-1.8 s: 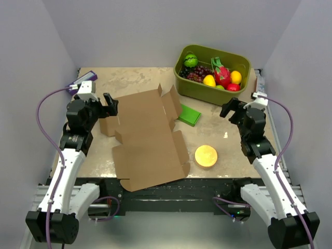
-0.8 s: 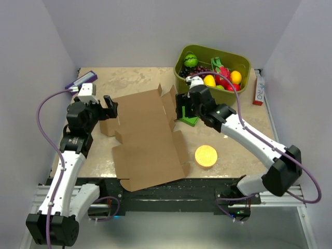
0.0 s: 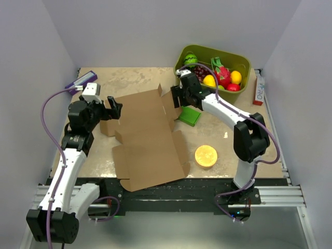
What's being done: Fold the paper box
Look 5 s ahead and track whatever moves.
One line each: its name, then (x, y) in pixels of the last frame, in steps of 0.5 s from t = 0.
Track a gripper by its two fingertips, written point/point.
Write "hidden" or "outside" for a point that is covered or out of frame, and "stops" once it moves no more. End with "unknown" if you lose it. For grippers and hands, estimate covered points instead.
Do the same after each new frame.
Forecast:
brown cardboard box: (147, 136) (148, 136) (151, 126) (154, 108) (164, 105) (170, 112) (173, 116) (171, 120) (172, 120) (172, 116) (173, 122)
round orange sponge: (206, 157) (206, 157) (207, 157) (209, 157) (210, 157) (210, 157) (210, 157) (210, 157) (210, 157) (217, 148) (220, 144)
robot's left gripper: (103, 103)/(121, 104) (104, 103)/(122, 104) (99, 101)/(116, 101) (98, 100)/(114, 100) (104, 101)/(117, 101) (108, 101)/(119, 102) (113, 106)/(122, 105) (121, 107)/(129, 107) (126, 107)/(126, 107) (123, 103)/(123, 103) (129, 106)/(129, 106)
robot's right gripper: (176, 103)/(189, 100) (175, 103)/(178, 102) (175, 95)/(175, 95) (194, 81)/(194, 81) (207, 81)/(207, 81) (211, 90)/(211, 90) (219, 92)/(219, 92) (217, 95)/(217, 95) (217, 95)/(217, 95) (205, 98)/(223, 98) (186, 94)/(193, 102)

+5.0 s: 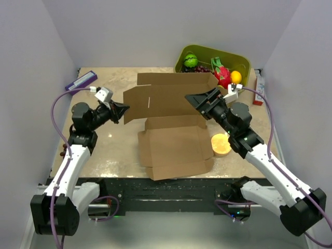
brown cardboard box: (173, 121) (173, 128) (174, 131) (174, 132) (175, 132) (174, 133) (174, 134) (175, 137) (178, 139) (179, 139) (184, 138)
round orange sponge: (220, 144) (220, 145) (220, 145) (220, 145) (221, 145) (221, 145) (221, 145) (221, 145) (223, 145) (224, 145) (230, 142)
robot's left gripper: (129, 105)/(129, 105) (133, 109)/(133, 109) (133, 109)/(133, 109) (133, 111)/(133, 111) (134, 111)/(134, 111) (133, 111)/(133, 111) (133, 112)/(133, 112) (134, 113)/(134, 113) (137, 115)/(137, 115) (137, 115)/(137, 115) (134, 113)/(138, 116)
robot's right gripper: (186, 95)/(194, 103) (185, 86)/(185, 100) (194, 86)/(189, 102) (195, 87)/(190, 102) (197, 100)/(195, 109) (198, 97)/(195, 111) (192, 90)/(189, 103) (192, 98)/(190, 103) (191, 104)/(190, 109) (191, 102)/(191, 104) (192, 105)/(192, 106)

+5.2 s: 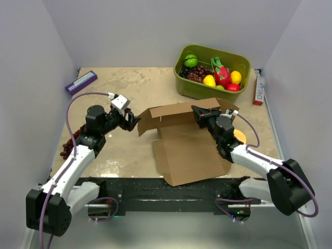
brown cardboard box: (189, 138) (192, 139) (194, 139) (195, 139) (196, 139) stops
robot's left gripper: (131, 109)/(140, 117) (132, 98)/(141, 103) (155, 113)/(162, 117) (158, 116)/(166, 119) (167, 115)/(175, 118) (166, 115)/(174, 118) (170, 113)/(178, 116) (170, 126)/(180, 130) (162, 134)/(172, 138) (163, 135)/(173, 139) (174, 132)/(181, 136)

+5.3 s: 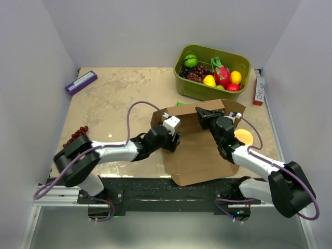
brown cardboard box: (198, 139) (198, 139) (198, 139) (200, 139) (204, 140) (207, 140) (207, 141) (207, 142) (207, 143) (208, 145) (210, 145)
round orange sponge: (242, 139) (242, 139) (242, 139) (243, 138) (245, 137) (247, 136) (248, 136) (248, 137) (250, 138) (253, 143) (256, 146)
robot's left gripper: (169, 134)/(179, 141) (151, 122)/(162, 133) (133, 114)/(145, 114) (149, 125)/(160, 129) (157, 125)/(167, 130) (162, 131)/(170, 140) (165, 130)/(173, 140) (167, 123)/(175, 131) (166, 121)/(173, 126) (171, 119)/(178, 124) (174, 117)/(182, 123)

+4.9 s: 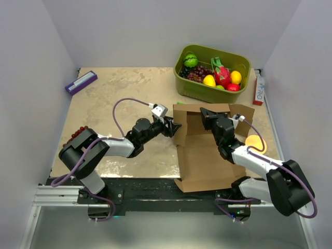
brown cardboard box: (210, 145) (206, 144) (199, 144) (198, 144) (197, 145) (200, 146) stops
round orange sponge: (256, 145) (258, 149) (260, 152) stops
robot's left gripper: (173, 118)/(181, 123) (174, 117)/(183, 122) (169, 112)/(179, 116) (170, 121)/(180, 128) (168, 125)/(177, 132) (167, 125)/(176, 134) (170, 127)/(177, 136) (165, 124)/(174, 135) (164, 120)/(172, 130) (169, 119)/(175, 129) (172, 119)/(178, 127)
robot's right gripper: (200, 109)/(200, 109) (202, 109)/(202, 109) (202, 110)/(202, 110) (200, 110)/(200, 110) (199, 111)/(199, 111) (201, 114)/(201, 114) stops

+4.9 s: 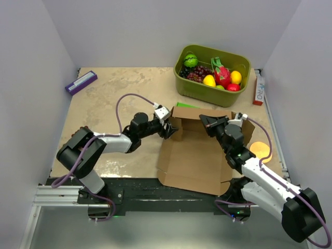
brown cardboard box: (201, 147) (202, 145) (203, 144) (200, 144) (186, 141) (174, 140) (173, 141) (172, 141) (169, 142) (170, 143) (173, 145)
robot's left gripper: (172, 119)/(178, 128) (174, 118)/(179, 124) (176, 116)/(183, 122) (176, 116)/(178, 117) (165, 113)/(166, 113) (149, 112)/(150, 113) (149, 112)/(150, 113) (148, 113)/(149, 114) (145, 113)/(146, 113) (145, 114)/(146, 114) (136, 118)/(149, 123)
robot's right gripper: (200, 116)/(200, 116) (201, 116)/(201, 116) (202, 115)/(202, 115) (203, 116)/(203, 116) (197, 117)/(204, 127) (207, 120)/(222, 127) (214, 124)/(230, 130) (219, 122)/(225, 124) (218, 123)/(219, 124) stops

